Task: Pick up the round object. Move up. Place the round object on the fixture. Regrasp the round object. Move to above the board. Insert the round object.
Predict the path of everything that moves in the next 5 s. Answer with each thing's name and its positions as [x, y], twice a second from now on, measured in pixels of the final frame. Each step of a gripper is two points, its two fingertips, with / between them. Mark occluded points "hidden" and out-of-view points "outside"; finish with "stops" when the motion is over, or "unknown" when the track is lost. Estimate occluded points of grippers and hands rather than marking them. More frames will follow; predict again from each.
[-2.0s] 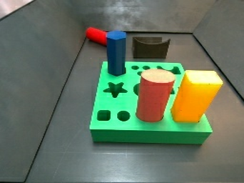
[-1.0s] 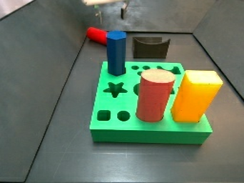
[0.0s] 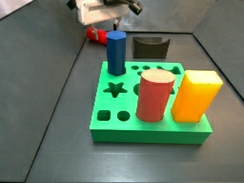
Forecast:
bright red round cylinder: [103, 38] [103, 37] [104, 37] [104, 35] [104, 29] [104, 24] [104, 16] [104, 7] [106, 0] hidden hidden
gripper: [115, 34]/[98, 39] [113, 39]/[98, 45] [109, 41]/[102, 43] [109, 41]/[102, 43] [108, 37]/[101, 40] [108, 29]/[101, 31] [109, 20]/[101, 23] [108, 11]/[100, 13] [107, 1]/[99, 2] outside outside

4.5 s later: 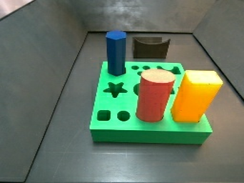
bright red round cylinder: hidden hidden hidden hidden [145, 1] [149, 2] [153, 8] [152, 24] [152, 33] [152, 34] [152, 36]
gripper: outside outside outside outside [151, 4]/[139, 5] [159, 5]/[146, 5] [160, 11]/[149, 11] [158, 31]/[148, 31] [158, 42]/[148, 42] [164, 43]/[142, 42] [168, 27]/[144, 27]

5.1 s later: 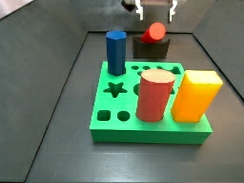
gripper: [169, 23]/[144, 22] [176, 7]/[148, 6] outside outside outside outside outside outside [173, 8]/[146, 7] [169, 28]/[144, 28] [160, 38]/[149, 38]

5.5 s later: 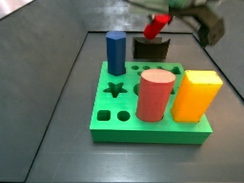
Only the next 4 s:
bright red round cylinder: [158, 24] [154, 16] [149, 8] [145, 2] [141, 7] [136, 13] [147, 34] [148, 56] [152, 66]
gripper: [165, 24]/[153, 24] [170, 1]/[157, 1] outside outside outside outside [165, 13]/[142, 11] [160, 47]/[140, 44] [164, 60]/[145, 56]

